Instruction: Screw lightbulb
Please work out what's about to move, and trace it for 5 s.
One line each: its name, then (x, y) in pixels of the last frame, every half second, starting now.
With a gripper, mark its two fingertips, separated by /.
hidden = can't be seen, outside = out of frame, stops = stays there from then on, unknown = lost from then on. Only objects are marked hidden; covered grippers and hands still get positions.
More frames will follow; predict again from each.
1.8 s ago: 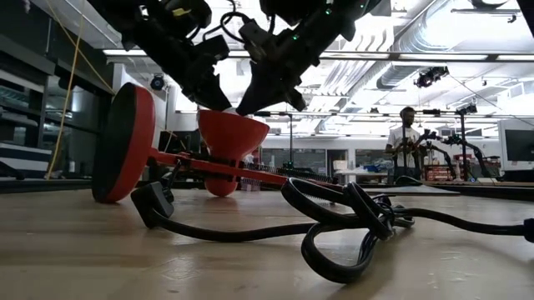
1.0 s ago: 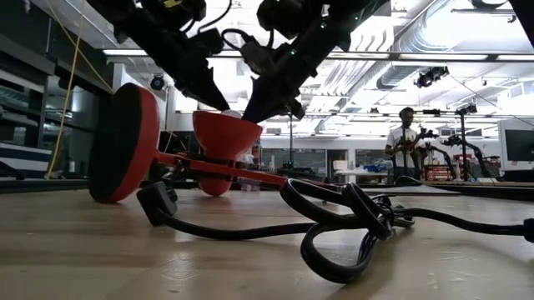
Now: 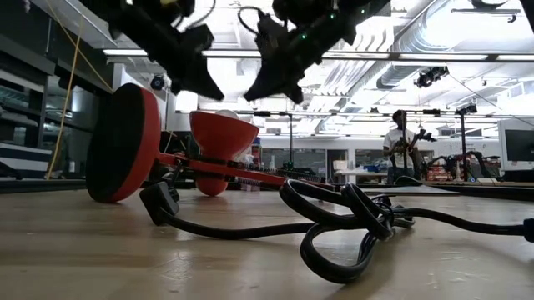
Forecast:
robot's left gripper: (222, 97)/(222, 97) (226, 116)/(226, 116) (225, 117)/(225, 117) (220, 116)/(220, 116) (219, 71)/(219, 71) (218, 102)/(218, 102) (225, 118)/(225, 118) (223, 125)/(223, 125) (212, 121)/(212, 121) (212, 76)/(212, 76) (220, 99)/(220, 99)
robot's right gripper: (247, 100)/(247, 100) (236, 107)/(236, 107) (231, 120)/(231, 120) (243, 129)/(243, 129) (253, 108)/(253, 108) (235, 87)/(235, 87) (225, 109)/(225, 109) (225, 119)/(225, 119) (235, 127)/(235, 127) (245, 110)/(245, 110) (228, 94)/(228, 94)

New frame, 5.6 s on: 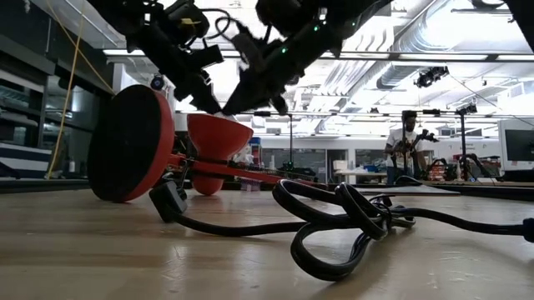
robot's left gripper: (226, 116)/(226, 116) (226, 118)/(226, 118) (217, 117)/(217, 117) (214, 75)/(214, 75) (223, 104)/(223, 104) (228, 122)/(228, 122) (230, 123)/(230, 123) (214, 123)/(214, 123) (212, 79)/(212, 79) (200, 40)/(200, 40) (199, 46)/(199, 46)
robot's right gripper: (224, 112)/(224, 112) (224, 117)/(224, 117) (238, 128)/(238, 128) (251, 99)/(251, 99) (234, 93)/(234, 93) (222, 106)/(222, 106) (222, 120)/(222, 120) (238, 128)/(238, 128) (253, 110)/(253, 110) (242, 78)/(244, 82) (230, 86)/(245, 97)

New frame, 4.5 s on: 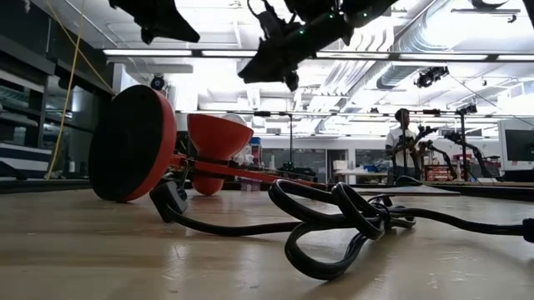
white light bulb: (227, 131) (227, 131) (227, 131) (230, 129) (232, 127) (258, 58) (370, 86) (377, 138) (381, 167) (377, 180) (359, 183)
robot's left gripper: (200, 40)/(200, 40) (199, 46)/(199, 46) (199, 48)/(199, 48) (201, 52)/(201, 52) (201, 52)/(201, 52) (202, 39)/(202, 39) (182, 21)/(182, 21) (176, 19)/(176, 19) (176, 24)/(176, 24) (162, 24)/(162, 24) (150, 39)/(150, 39)
robot's right gripper: (242, 78)/(244, 82) (230, 86)/(245, 97) (221, 104)/(235, 116) (221, 127)/(235, 135) (228, 129)/(235, 132) (251, 51)/(255, 55) (359, 74)/(360, 81) (366, 120)/(375, 132) (372, 125)/(382, 144) (359, 55)/(366, 68) outside/(389, 16)

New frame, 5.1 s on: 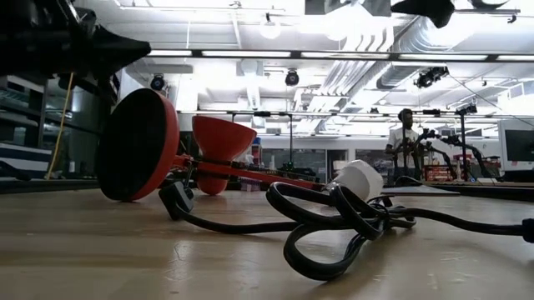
white light bulb: (355, 183) (352, 184) (365, 182) (375, 182) (369, 182) (364, 182) (366, 182) stops
robot's left gripper: (151, 48)/(151, 48) (136, 66)/(136, 66) (136, 73)/(136, 73) (136, 75)/(136, 75) (136, 76)/(136, 76) stops
robot's right gripper: outside/(391, 11) (389, 17)/(383, 54) (406, 130)/(398, 148) (416, 121)/(409, 145) (423, 47)/(407, 83) (421, 54)/(407, 89) (421, 63)/(407, 96) stops

